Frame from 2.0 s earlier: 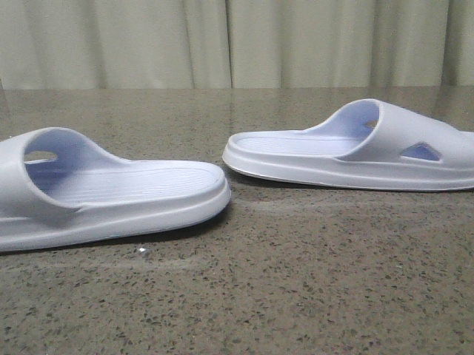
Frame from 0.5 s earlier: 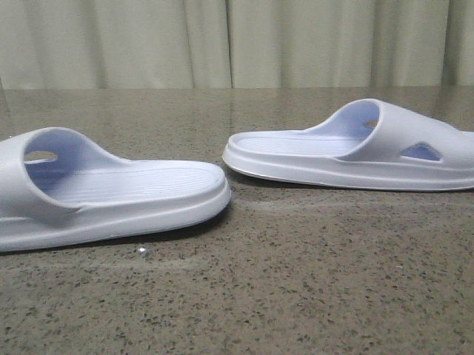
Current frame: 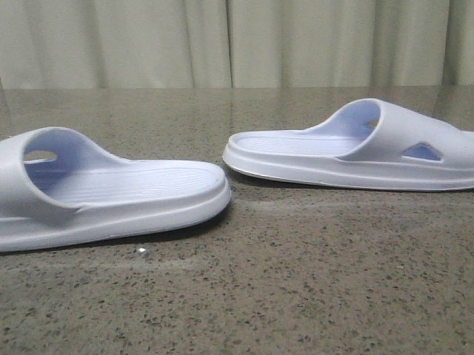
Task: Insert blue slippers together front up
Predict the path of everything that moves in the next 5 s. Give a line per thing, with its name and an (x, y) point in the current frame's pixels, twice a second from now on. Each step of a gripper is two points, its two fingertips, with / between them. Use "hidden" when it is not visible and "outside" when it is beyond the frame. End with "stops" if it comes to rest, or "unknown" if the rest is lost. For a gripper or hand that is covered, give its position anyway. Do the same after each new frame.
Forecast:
light blue slipper: (100, 194) (100, 194) (100, 194) (100, 194) (100, 194) (100, 194) (100, 194) (100, 194) (100, 194) (103, 190) (107, 186)

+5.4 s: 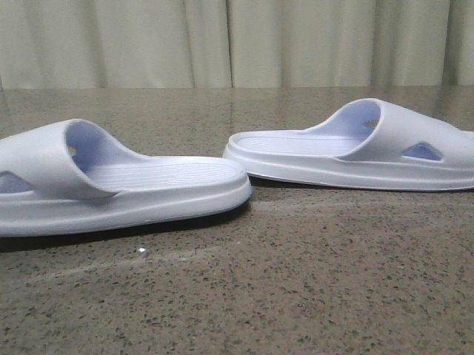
light blue slipper: (110, 183) (122, 59) (126, 44) stops
light blue slipper: (359, 150) (361, 148) (361, 149) (361, 149) (361, 149) (361, 149) (361, 149) (360, 148) (358, 145) (355, 142) (367, 121)
right gripper: outside outside outside outside outside outside (470, 135)/(473, 189) (469, 135)/(473, 188) (470, 139)/(473, 182) (471, 143)/(473, 176) outside

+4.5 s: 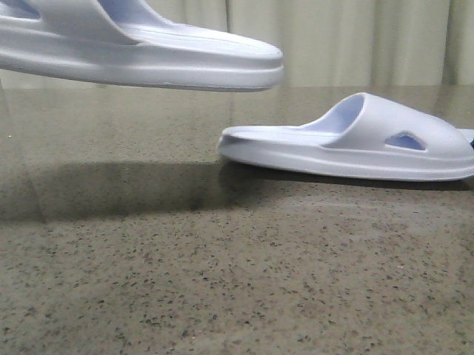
light blue slipper: (126, 47) (126, 47) (135, 34) (143, 21) hidden hidden (222, 4) (178, 18) (159, 22) (148, 21) (154, 22)
light blue slipper: (355, 142) (367, 121) hidden hidden hidden hidden hidden hidden hidden hidden hidden

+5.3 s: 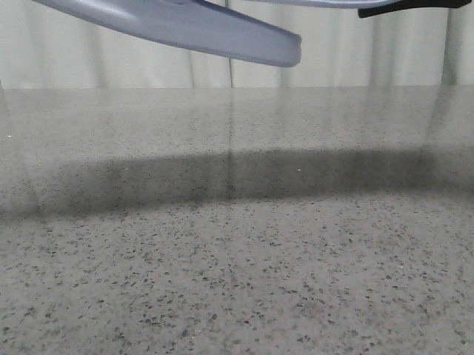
light blue slipper: (163, 24) (148, 40) (149, 82) (156, 132) (172, 146) (169, 157) (169, 161) stops
light blue slipper: (311, 1) (277, 11) (270, 52) (270, 100) (284, 108) (283, 122) stops
left gripper: outside outside outside (56, 92)/(41, 117) (72, 124)/(55, 147) (84, 114)/(49, 160) (72, 95)/(36, 144) outside outside outside outside

